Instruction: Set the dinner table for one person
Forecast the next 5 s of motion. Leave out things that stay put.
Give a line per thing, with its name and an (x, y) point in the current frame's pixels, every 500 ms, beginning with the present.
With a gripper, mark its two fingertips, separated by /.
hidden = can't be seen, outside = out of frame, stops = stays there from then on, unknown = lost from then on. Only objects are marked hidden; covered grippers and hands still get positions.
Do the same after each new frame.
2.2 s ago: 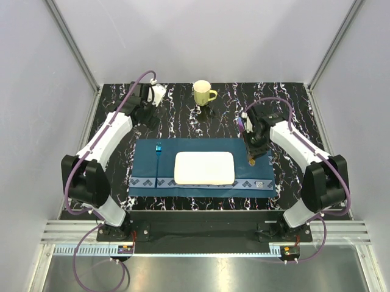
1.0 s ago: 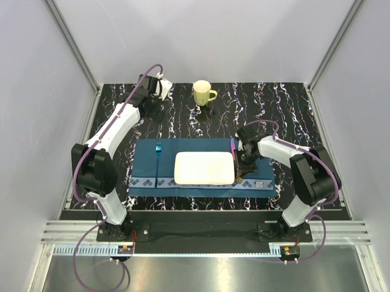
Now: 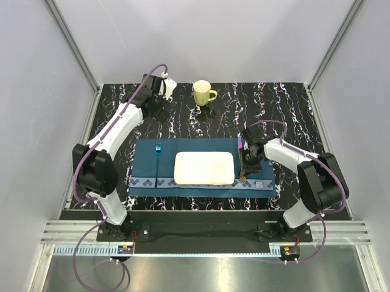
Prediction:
robot's left gripper: (145, 106)/(162, 117) (146, 104)/(163, 116) (146, 103)/(163, 115) (145, 103)/(162, 115) (147, 103)/(163, 115) (145, 93)/(163, 105) (134, 93)/(153, 106) (137, 97)/(155, 110) (137, 94)/(154, 107) (135, 92)/(151, 107) (137, 89)/(153, 104)
robot's right gripper: (240, 175)/(244, 175) (238, 176)/(242, 176) (238, 176)/(242, 177) (236, 176)/(247, 177) (236, 157)/(248, 156) (239, 46)/(262, 39) (227, 90)/(243, 86) (220, 107)/(231, 97) (222, 107)/(230, 94) (211, 110)/(216, 97) (208, 107)/(214, 95)

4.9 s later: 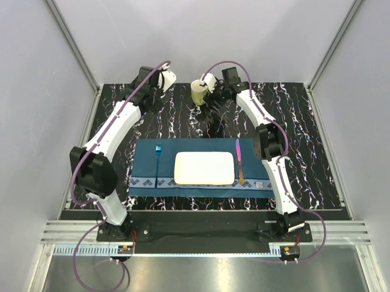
robot's left gripper: (136, 89)/(153, 104) (137, 86)/(154, 101) (138, 84)/(154, 100) (138, 84)/(154, 100) (139, 84)/(155, 100) (142, 83)/(157, 99) (143, 81)/(158, 98) (144, 79)/(159, 97) (145, 78)/(160, 95) stops
robot's right gripper: (209, 108)/(215, 95) (208, 107)/(214, 96) (207, 114)/(212, 104) (208, 111)/(214, 100) (207, 106)/(215, 95) (211, 100)/(220, 90) (208, 101)/(216, 92) (205, 102)/(212, 94) (203, 106)/(209, 99) (201, 109)/(206, 102) (202, 102)/(208, 96)

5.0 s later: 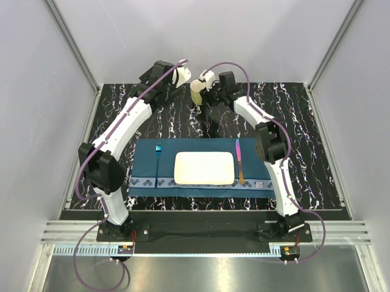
yellow mug: (200, 92) (199, 92) (199, 93) (201, 95) (202, 97) (203, 96) (206, 97) (211, 100) (220, 103) (231, 105) (237, 107)
robot's right gripper: (202, 103)/(208, 96) (204, 97)/(206, 95) (205, 97)/(207, 95) (211, 106)/(213, 104) (211, 106)/(213, 104) (211, 103)/(213, 101) (213, 99)/(215, 97) (218, 102)/(220, 100) (228, 107)/(230, 104) (240, 110)/(242, 108) (246, 112)/(249, 110)

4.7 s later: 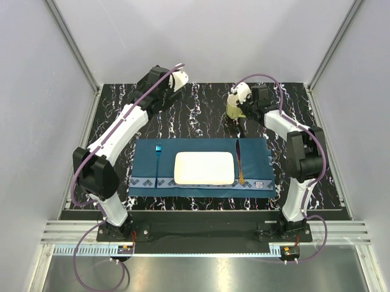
robot's left gripper: (147, 83)/(162, 99) (148, 83)/(164, 99) (149, 83)/(164, 99) (149, 83)/(165, 99) (150, 83)/(165, 99) (150, 83)/(165, 99) (150, 84)/(165, 100) (150, 83)/(165, 100) (149, 80)/(165, 97) (150, 77)/(166, 94) (150, 76)/(166, 92)
robot's right gripper: (245, 111)/(247, 109) (246, 112)/(249, 110) (245, 114)/(250, 110) (243, 116)/(252, 109) (239, 106)/(251, 98) (235, 95)/(248, 90) (244, 105)/(257, 103) (245, 99)/(257, 97) (243, 99)/(255, 98) (242, 105)/(252, 104) (246, 109)/(246, 109)

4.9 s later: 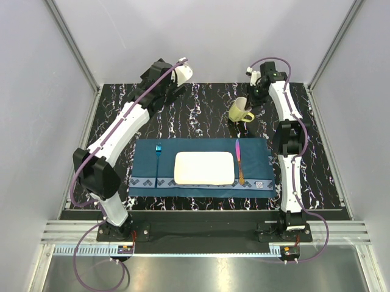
yellow mug: (241, 110) (242, 111) (251, 112) (257, 126) (262, 137) stops
robot's left gripper: (151, 76)/(166, 92) (150, 79)/(166, 96) (147, 93)/(162, 110) (147, 97)/(163, 113) (148, 94)/(164, 110) (148, 94)/(164, 110) (148, 94)/(164, 110) (149, 93)/(165, 109) (135, 95)/(153, 109) (97, 121)/(120, 129) (82, 131)/(107, 133)
robot's right gripper: (246, 109)/(246, 109) (247, 109)/(248, 108) (256, 106)/(257, 105) (264, 132)/(265, 131) (267, 133)/(267, 133) (267, 136)/(268, 135) (265, 137)/(271, 133) (266, 129)/(275, 124) (273, 113)/(292, 105) (295, 128)/(319, 124) (311, 126)/(337, 127)

